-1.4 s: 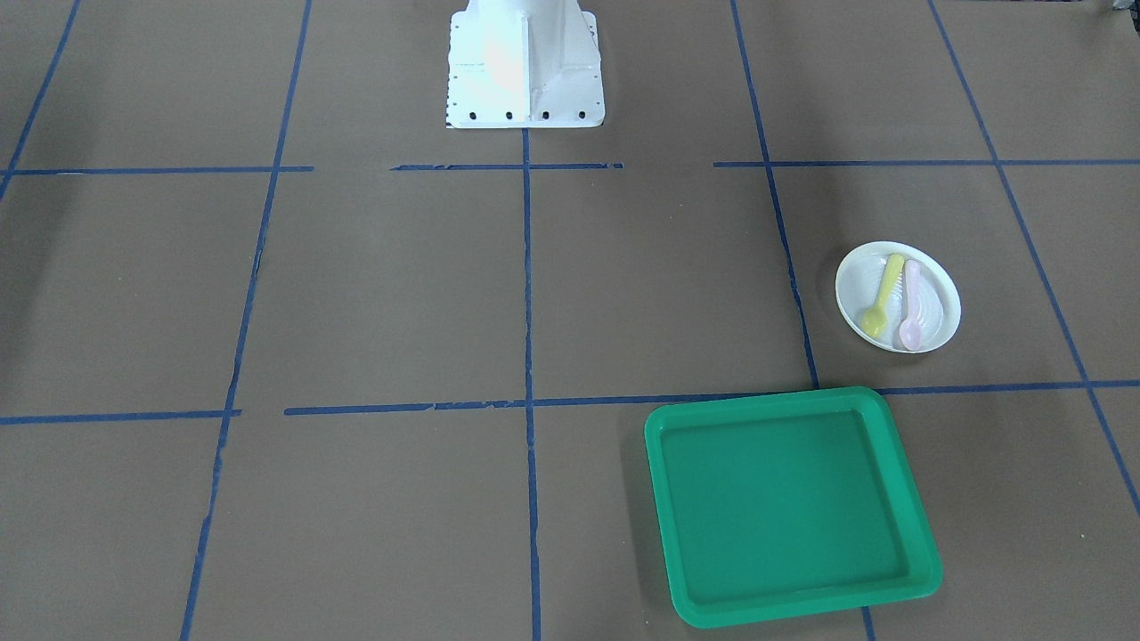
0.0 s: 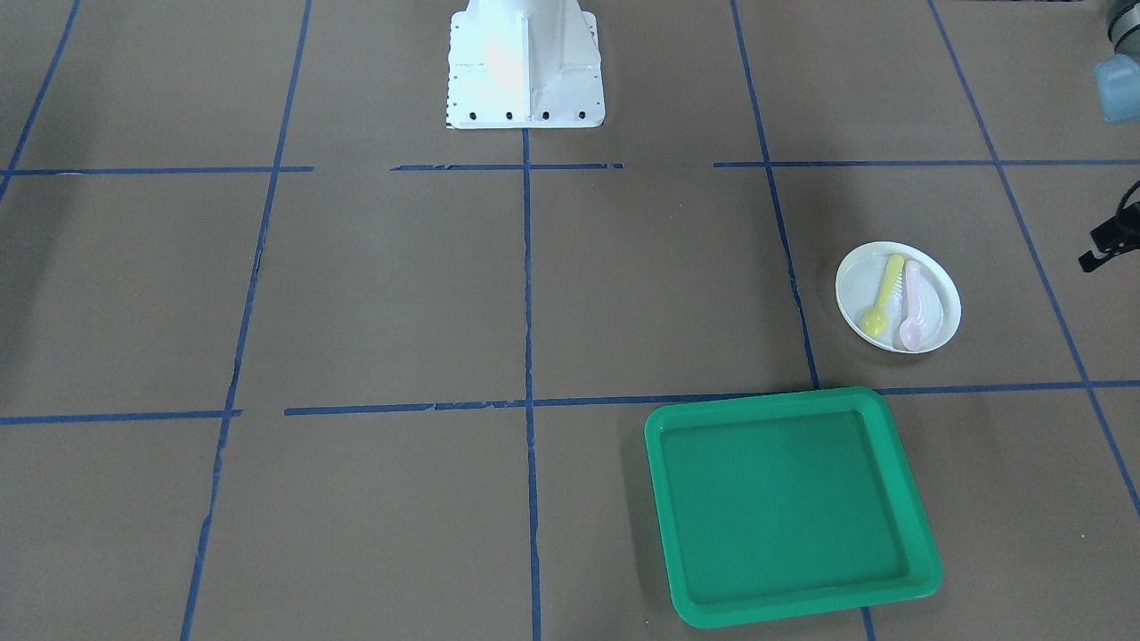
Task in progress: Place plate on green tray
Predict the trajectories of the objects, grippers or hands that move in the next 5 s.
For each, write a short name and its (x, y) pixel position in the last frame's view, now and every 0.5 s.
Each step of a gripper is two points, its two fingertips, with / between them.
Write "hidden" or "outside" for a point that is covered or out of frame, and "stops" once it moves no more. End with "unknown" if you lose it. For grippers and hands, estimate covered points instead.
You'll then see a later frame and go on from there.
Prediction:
white plate: (898, 297) (898, 297) (898, 297) (898, 297) (898, 297) (897, 299) (896, 300) (893, 297) (903, 272) (913, 263) (898, 324)
yellow spoon: (882, 296) (882, 296) (882, 296) (882, 296) (882, 296) (881, 297) (880, 298) (877, 295) (883, 271) (892, 262) (876, 326)
pink spoon: (912, 306) (912, 306) (912, 306) (912, 306) (912, 306) (911, 307) (909, 309) (906, 304) (917, 282) (928, 273) (915, 329)
robot's left gripper: outside/(1084, 267) (1050, 299)/(994, 295) (1017, 309)/(960, 305) (998, 313)/(942, 308) (990, 313)/(935, 307) (974, 314)/(929, 308) (958, 314)/(937, 311) (945, 306)/(943, 305) (952, 284)/(950, 284) (973, 269)/(972, 268) (958, 316)/(956, 315)

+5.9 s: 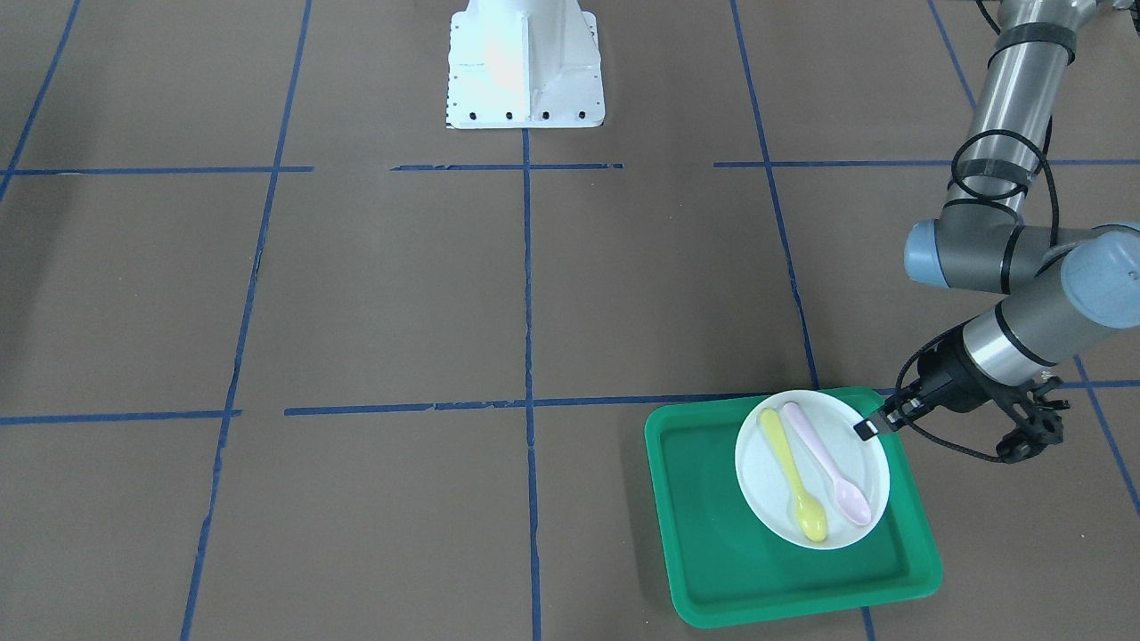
white plate: (812, 468) (800, 479) (788, 489) (778, 497) stops
yellow spoon: (794, 477) (783, 487) (771, 498) (762, 506) stops
pink spoon: (828, 467) (816, 476) (804, 485) (794, 492) stops
robot's left gripper: (859, 431)/(858, 432) (824, 455)/(823, 456) (824, 456)/(823, 456) (833, 448)/(823, 455) (855, 431)/(821, 453) (886, 394)/(841, 407) (968, 361)/(899, 356) (1107, 351)/(1023, 332) outside/(1128, 279) outside outside

